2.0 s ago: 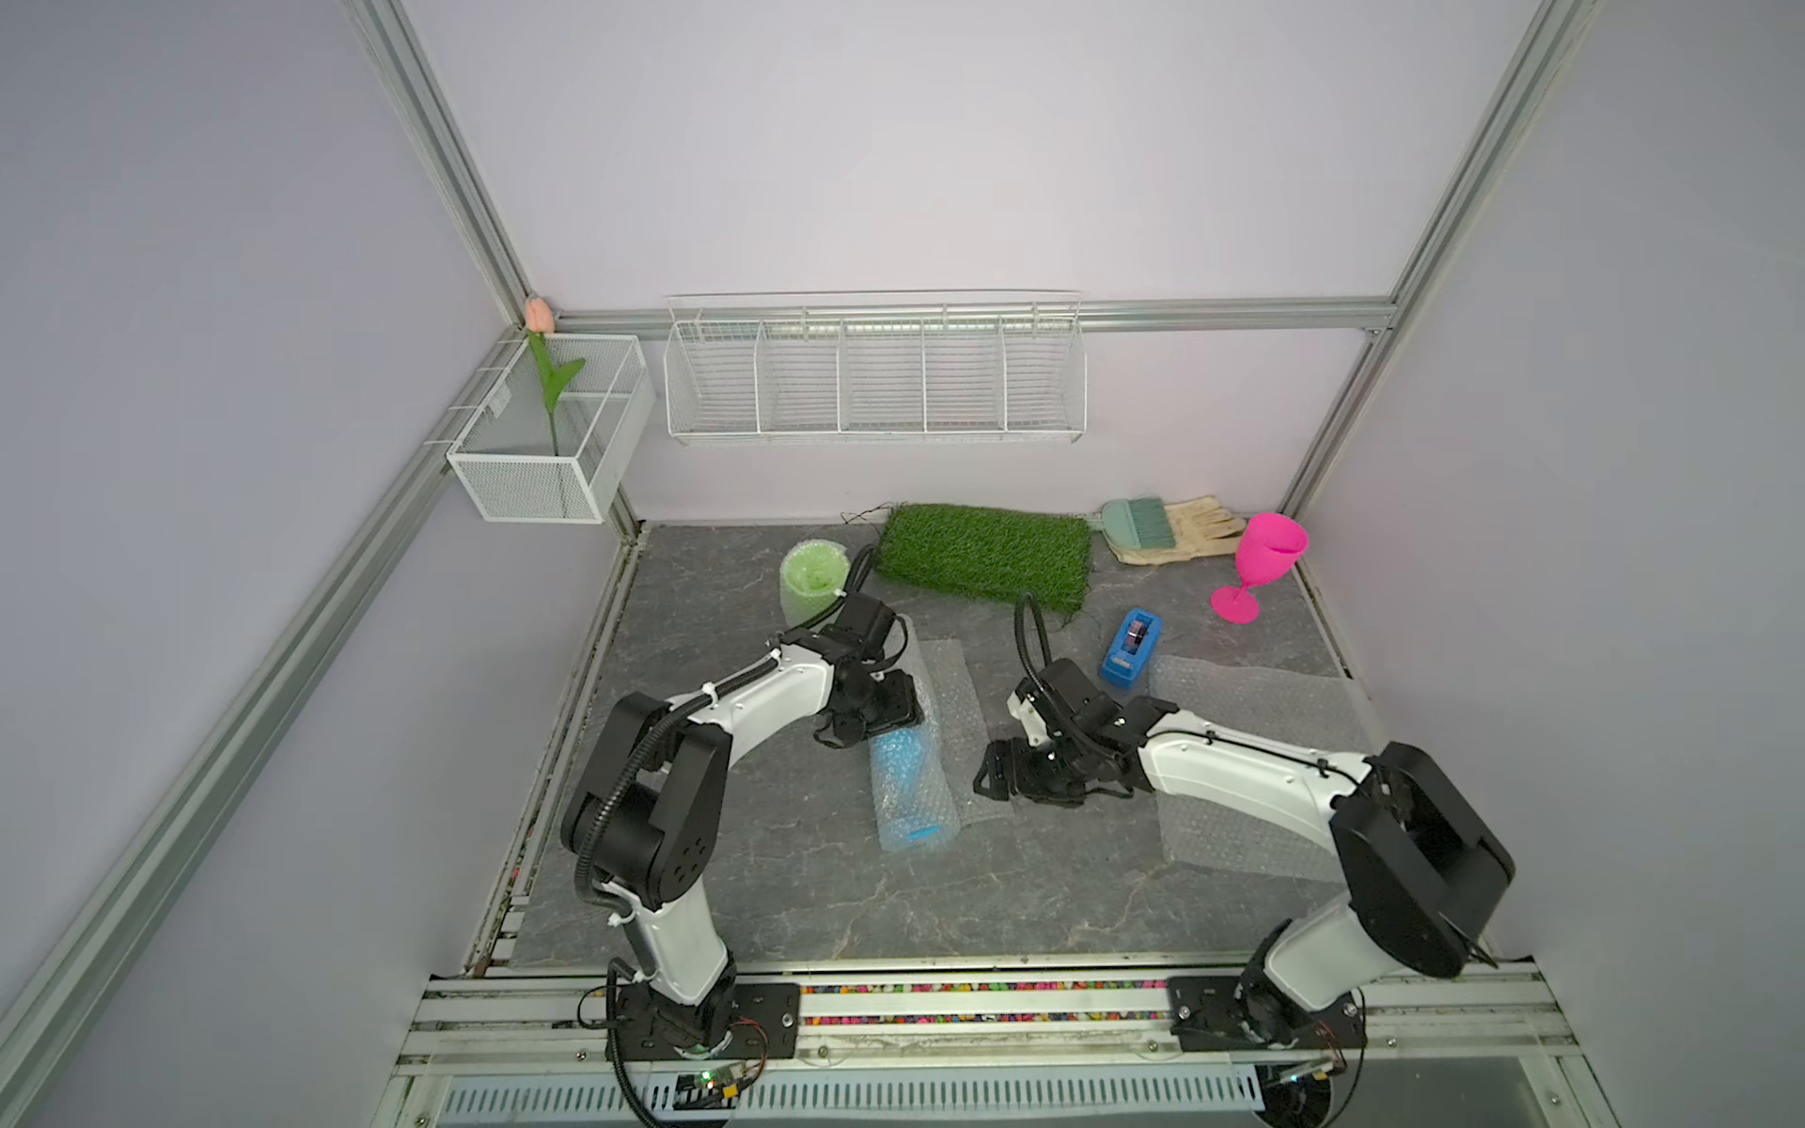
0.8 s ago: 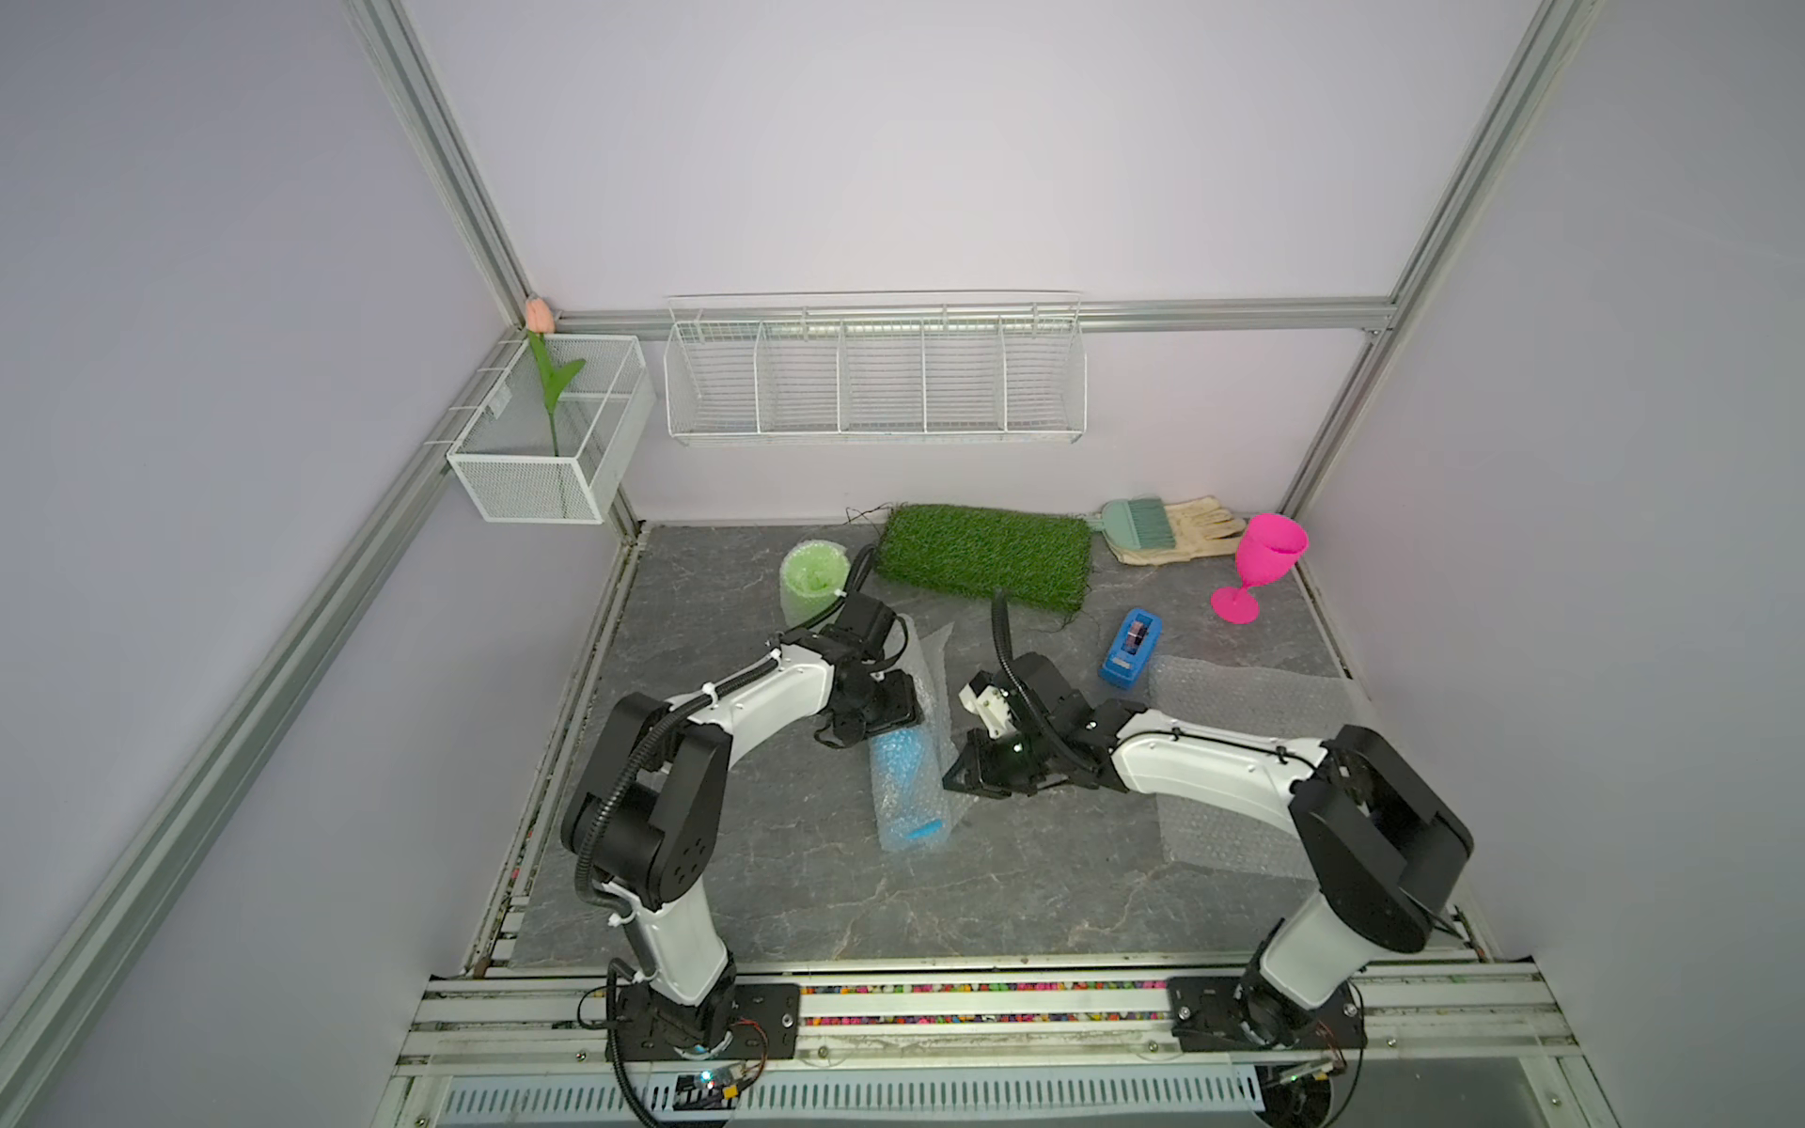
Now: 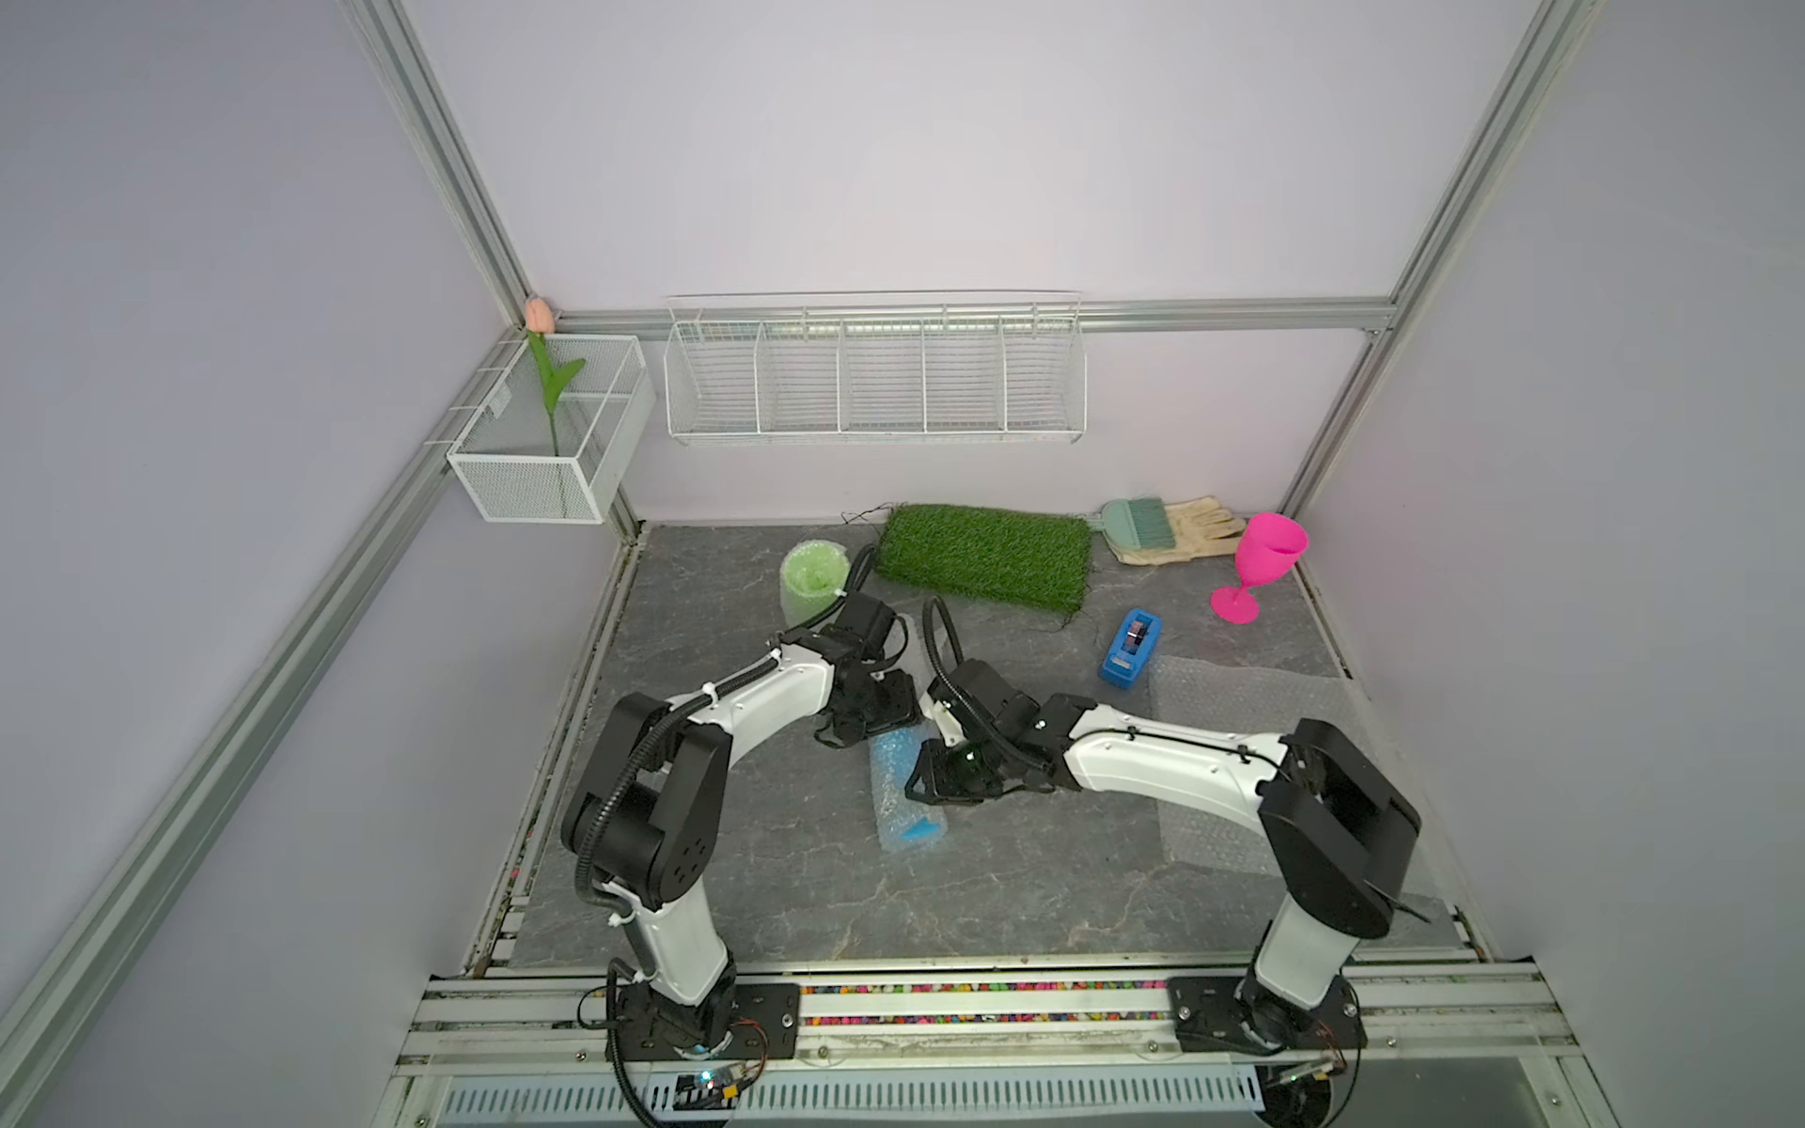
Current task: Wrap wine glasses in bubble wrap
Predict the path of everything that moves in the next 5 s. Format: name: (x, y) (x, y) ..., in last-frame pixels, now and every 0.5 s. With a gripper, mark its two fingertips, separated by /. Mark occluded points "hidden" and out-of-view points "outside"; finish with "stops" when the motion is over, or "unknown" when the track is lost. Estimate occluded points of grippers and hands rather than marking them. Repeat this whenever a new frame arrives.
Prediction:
blue wine glass: (908, 781) (927, 787) (943, 795) (963, 798) (978, 818) (992, 833) (994, 833) (993, 835) stops
clear bubble wrap sheet: (905, 744) (920, 772) (931, 785) (941, 785) (948, 815) (958, 840) (960, 840) (959, 840) (952, 829) stops
robot's left gripper: (879, 731)/(918, 719) (843, 719)/(910, 701) (831, 744)/(888, 730) (812, 755)/(861, 743) (856, 698)/(899, 721) (920, 795)/(936, 859) (920, 808)/(928, 866) (917, 828)/(918, 833) (907, 819)/(907, 821) stops
robot's right gripper: (906, 793)/(922, 793) (961, 809)/(963, 808) (1001, 815)/(1003, 813) (1024, 806)/(1026, 803) (1043, 804)/(1043, 801) (1053, 811)/(1053, 808) (1053, 811)/(1053, 808) (1051, 813)/(1051, 811) (1054, 794)/(1062, 756) (1150, 669)/(1178, 677) (1140, 645)/(1152, 659)

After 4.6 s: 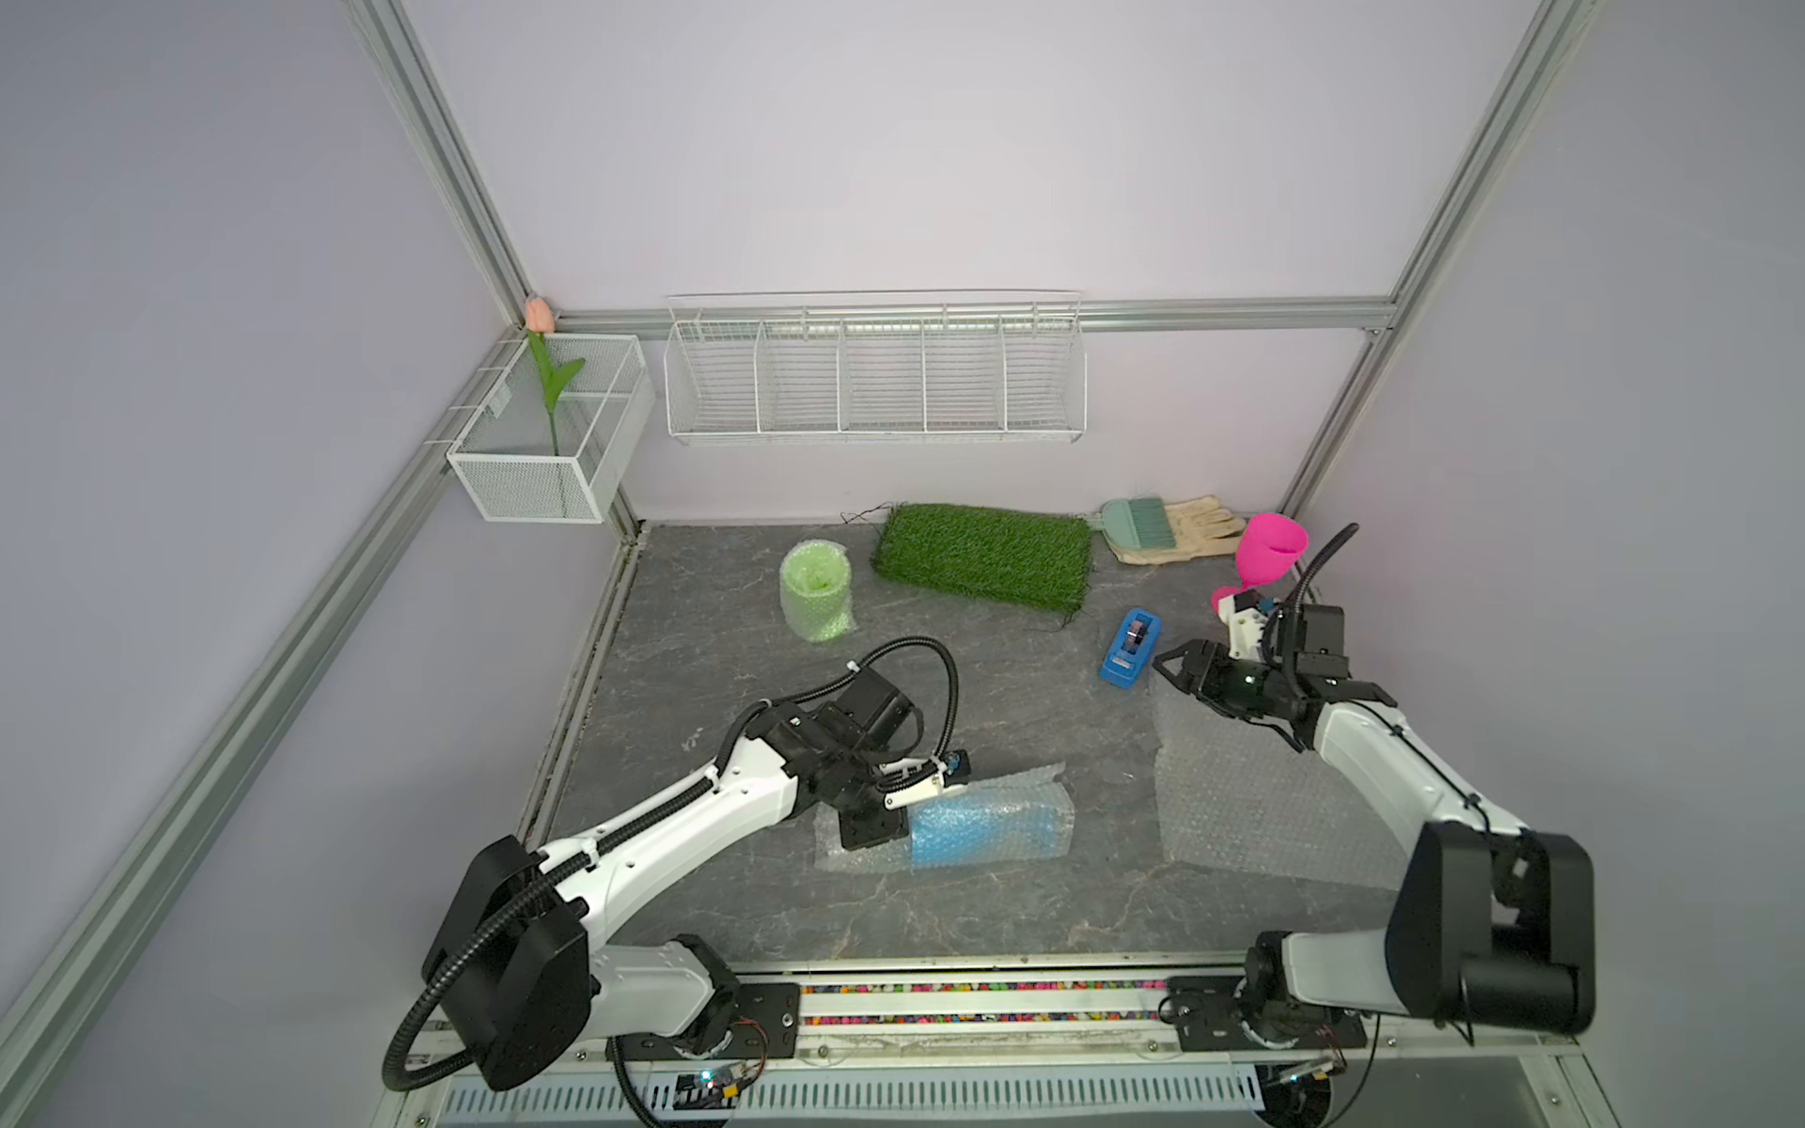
robot's right gripper: (1154, 663)/(1179, 677) (1136, 640)/(1147, 654) (1119, 645)/(1127, 656) (1120, 647)/(1121, 648) (1126, 634)/(1127, 636) (1110, 669)/(1111, 671) (1075, 744)/(1077, 745) (1052, 772)/(1069, 789) (1103, 701)/(1122, 721) (1102, 671)/(1117, 689) (1111, 669)/(1115, 674)

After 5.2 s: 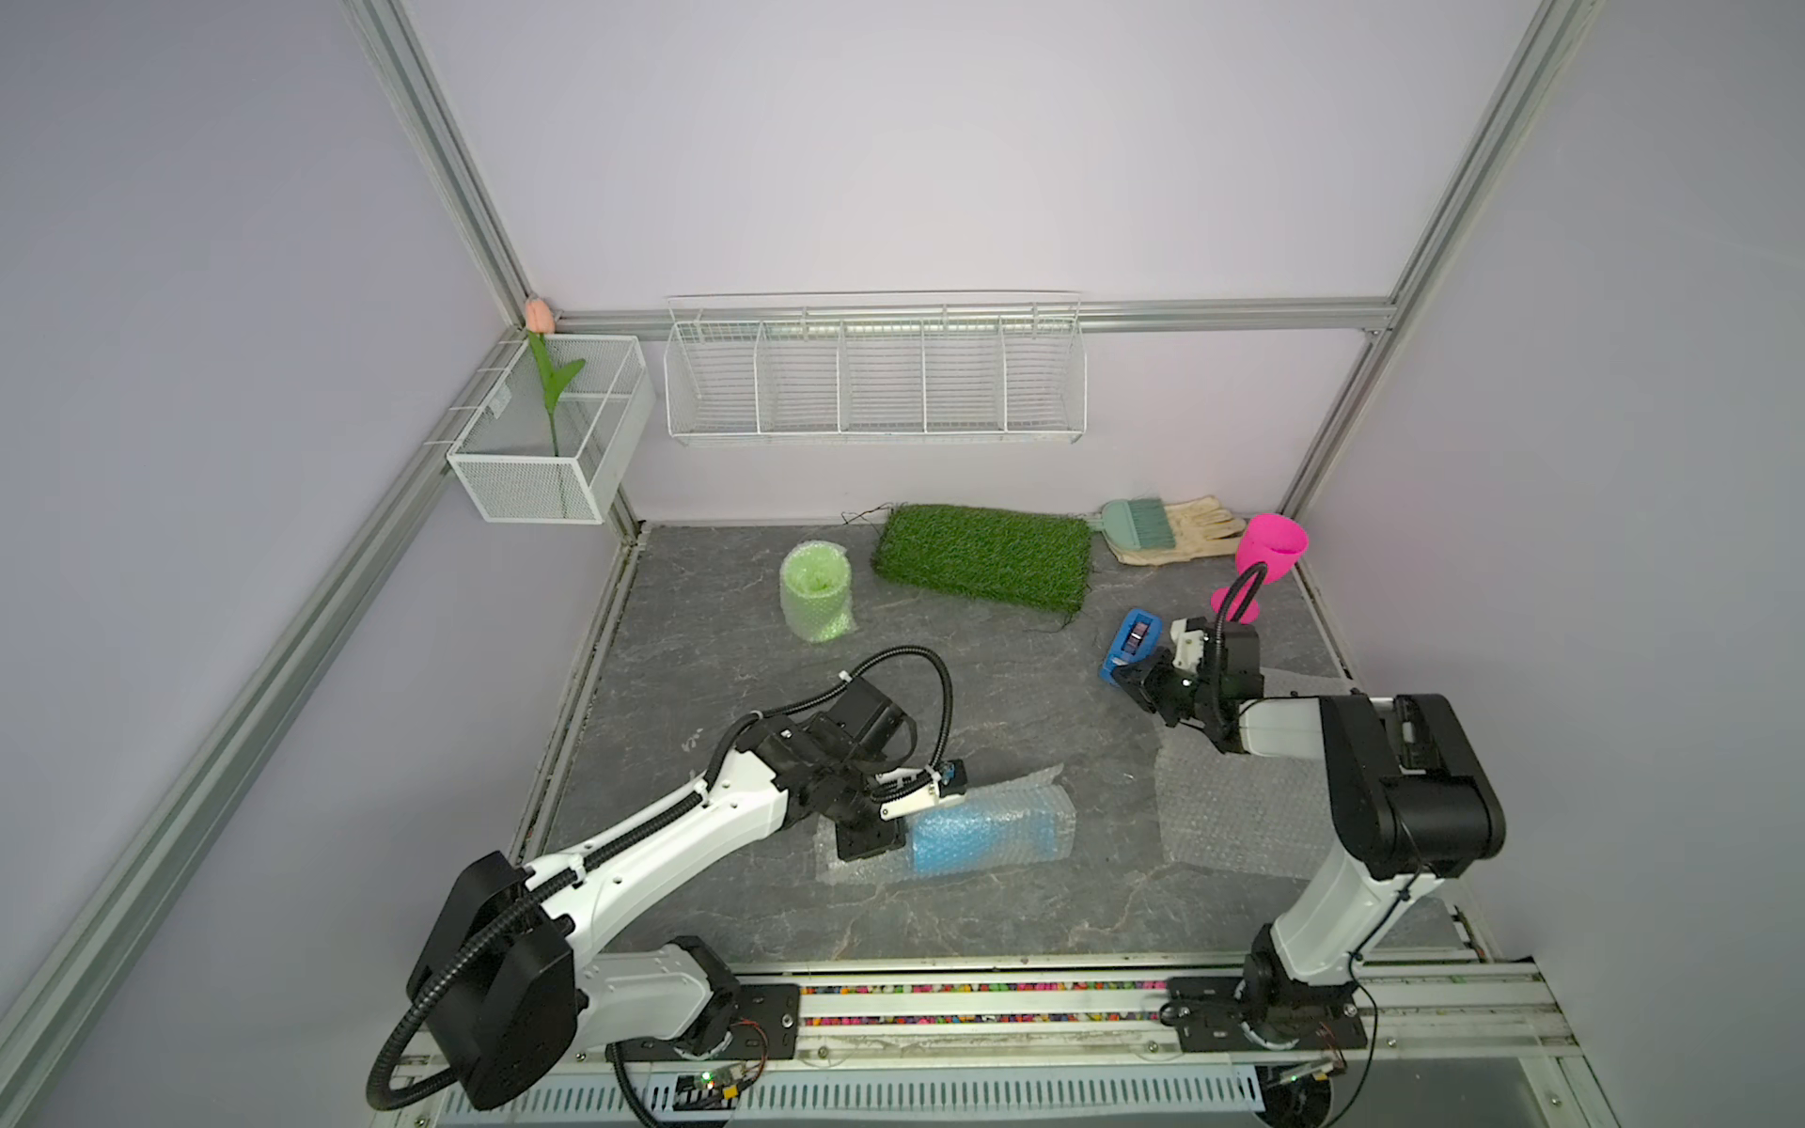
robot's right gripper: (1113, 671)/(1114, 672) (1120, 694)/(1121, 695) (1135, 660)/(1137, 660) (1114, 673)/(1115, 673) (1055, 812)/(1056, 810) (975, 822)/(976, 819) (962, 770)/(962, 767) (1007, 835)/(1007, 831) (1000, 861)/(1000, 858) (975, 796)/(976, 794) (964, 765)/(964, 763)

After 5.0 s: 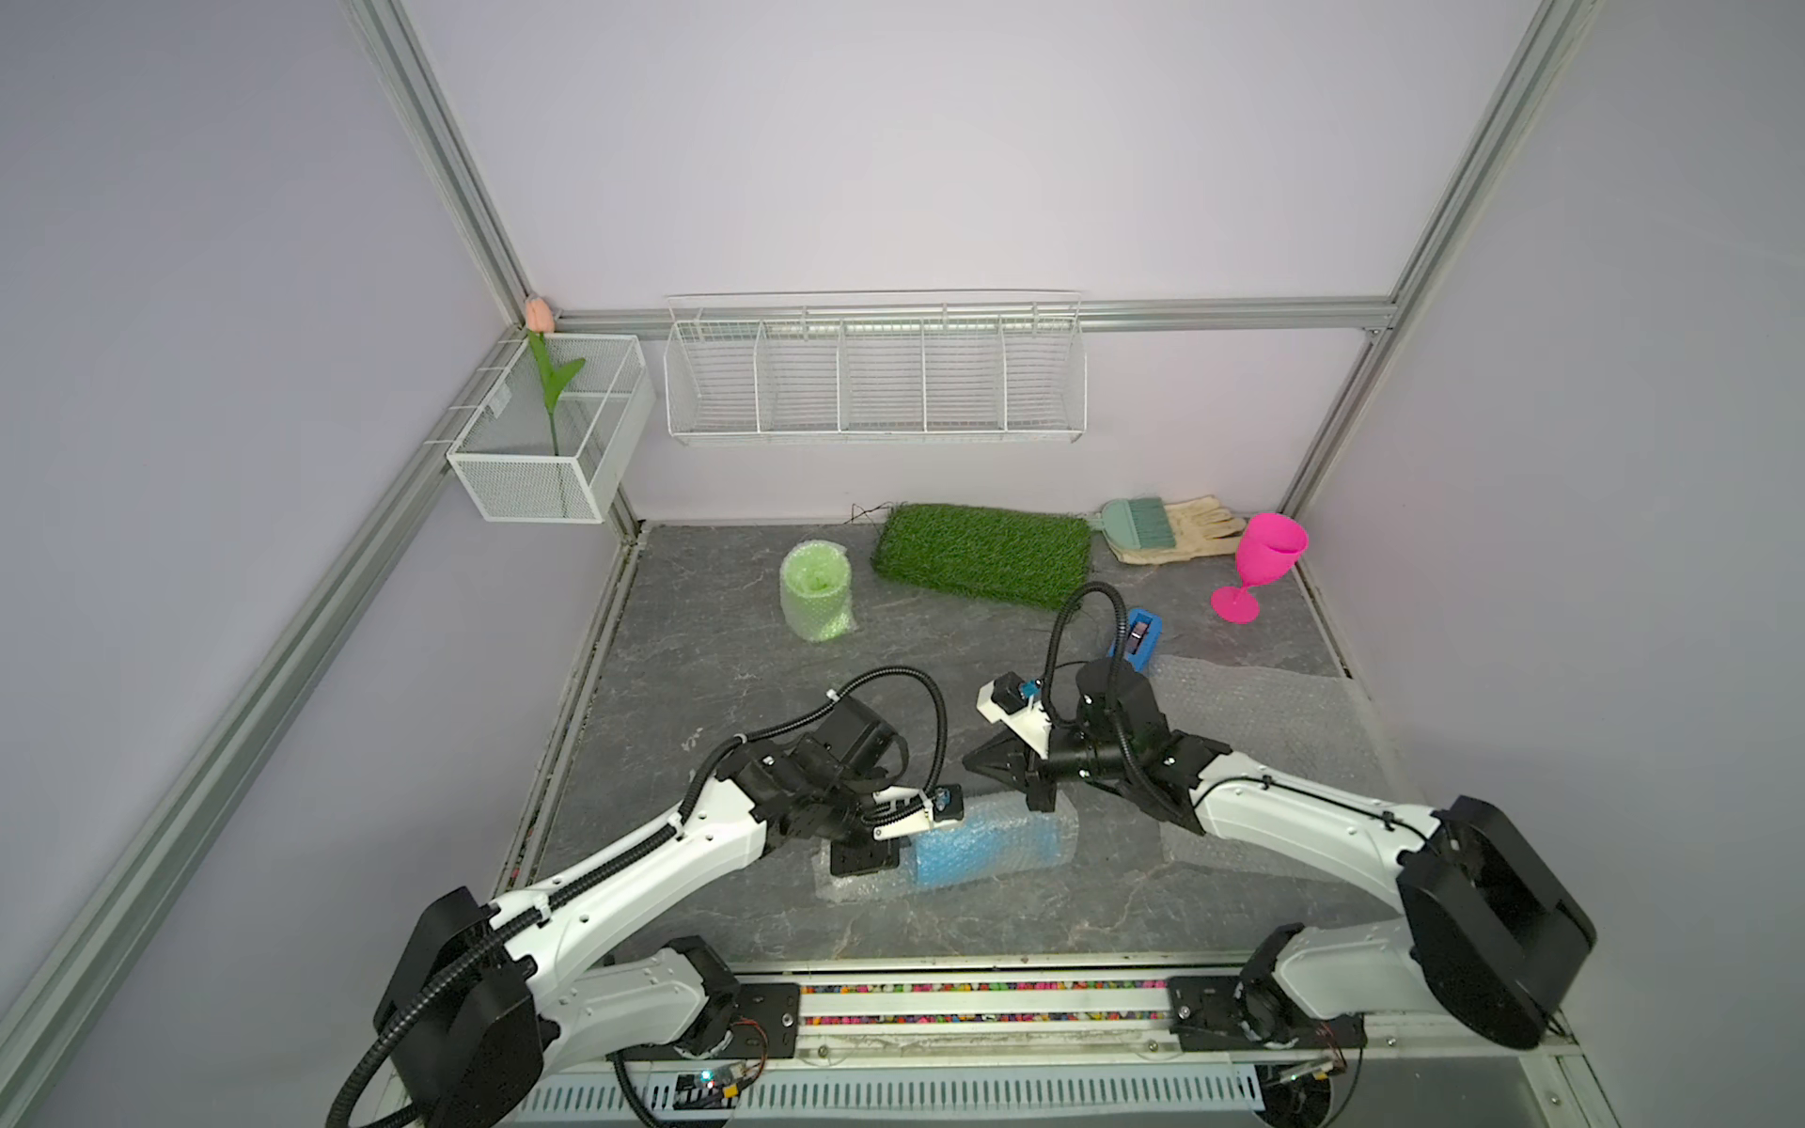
blue wine glass: (984, 846) (984, 852) (977, 860) (974, 866) (976, 866) (969, 866) (975, 842) (974, 808) (975, 794) (978, 806) (983, 837)
clear bubble wrap sheet: (948, 846) (948, 854) (944, 860) (942, 863) (942, 863) (940, 861) (944, 829) (933, 780) (931, 765) (933, 780) (936, 814)
robot's left gripper: (905, 841)/(905, 843) (902, 846)/(902, 849) (896, 844)/(896, 847) (897, 842)/(898, 845) (899, 845)/(899, 847) (898, 840)/(899, 842) (878, 770)/(893, 839) (840, 746)/(869, 837) (834, 737)/(867, 843) (827, 726)/(864, 827) (813, 734)/(847, 835)
robot's right gripper: (964, 765)/(964, 763) (975, 813)/(977, 811) (1009, 821)/(1035, 802) (1025, 838)/(1041, 788) (1011, 883)/(1012, 836) (1008, 875)/(1007, 847) (1009, 843)/(1009, 840) (1014, 804)/(1015, 801) (1022, 791)/(1023, 788) (1029, 804)/(1029, 801) (1030, 837)/(1030, 833)

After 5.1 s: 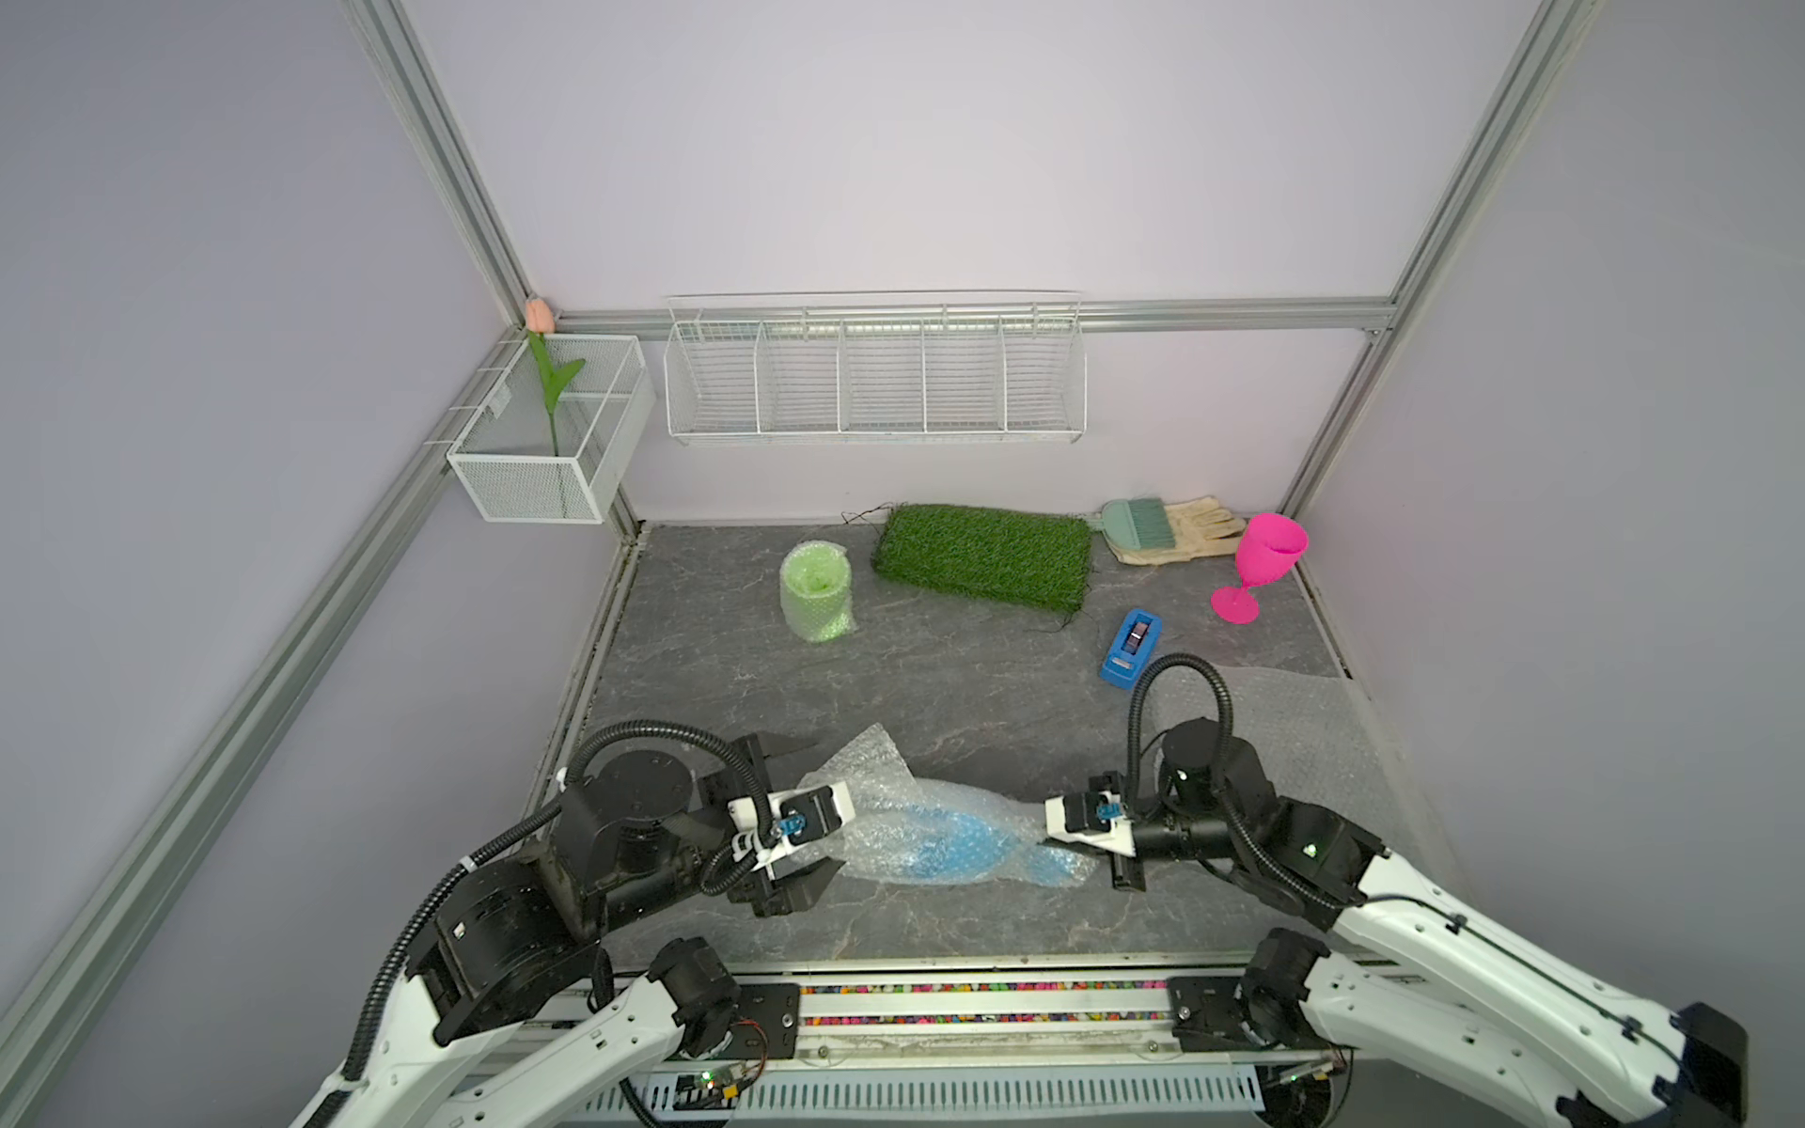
blue wine glass: (984, 846) (977, 838) (942, 833) (942, 835) (942, 837) (942, 838) (942, 838) (942, 838) (942, 834) (942, 830) (938, 812)
robot's left gripper: (820, 742)/(851, 845) (843, 812)/(843, 815) (891, 785)/(892, 788) (924, 790)/(924, 793) (954, 827)/(955, 829) (943, 773)/(952, 808) (958, 775)/(967, 807) (968, 813)/(969, 815) (946, 744)/(963, 776) (883, 756)/(925, 763) (900, 806)/(906, 806)
robot's right gripper: (1031, 839)/(1030, 835) (1020, 835)/(1020, 831) (956, 835)/(956, 831) stops

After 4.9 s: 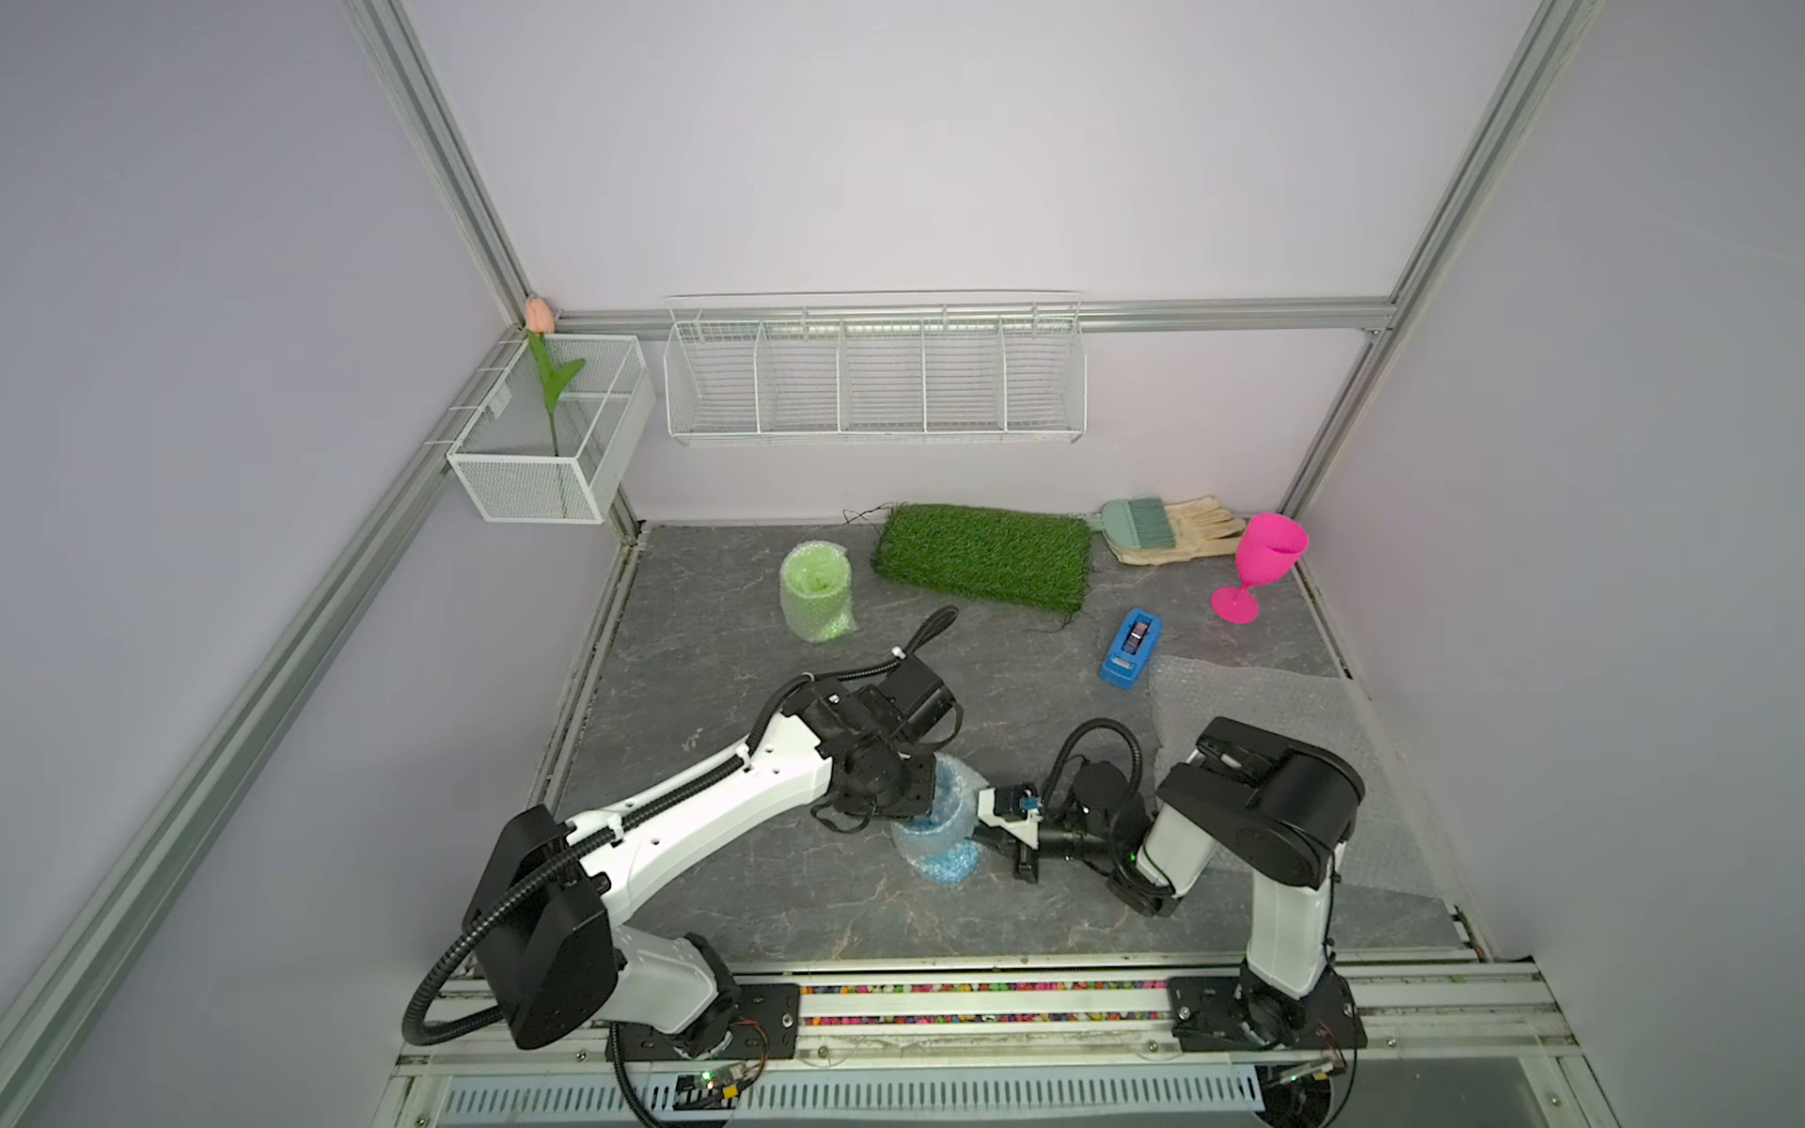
blue wine glass: (942, 829) (915, 698) (900, 615) (911, 617) stops
clear bubble wrap sheet: (942, 818) (917, 689) (902, 607) stops
robot's left gripper: (902, 806)/(912, 806) (891, 702)/(895, 703) (871, 588)/(875, 589) (877, 588)/(898, 594) (860, 533)/(904, 544) (891, 557)/(927, 564) (930, 574)/(936, 575) (926, 561)/(943, 565) (916, 514)/(942, 519) (828, 618)/(861, 627) (789, 644)/(823, 654)
robot's right gripper: (954, 830)/(954, 827) (979, 801)/(988, 769) (1010, 813)/(1020, 780) (1017, 821)/(1027, 790) (1017, 784)/(1035, 750) (1032, 753)/(1055, 729) (1032, 754)/(1054, 731) (1034, 757)/(1056, 734) (1072, 726)/(1104, 711) (1150, 737)/(1183, 740) (1160, 750)/(1181, 752)

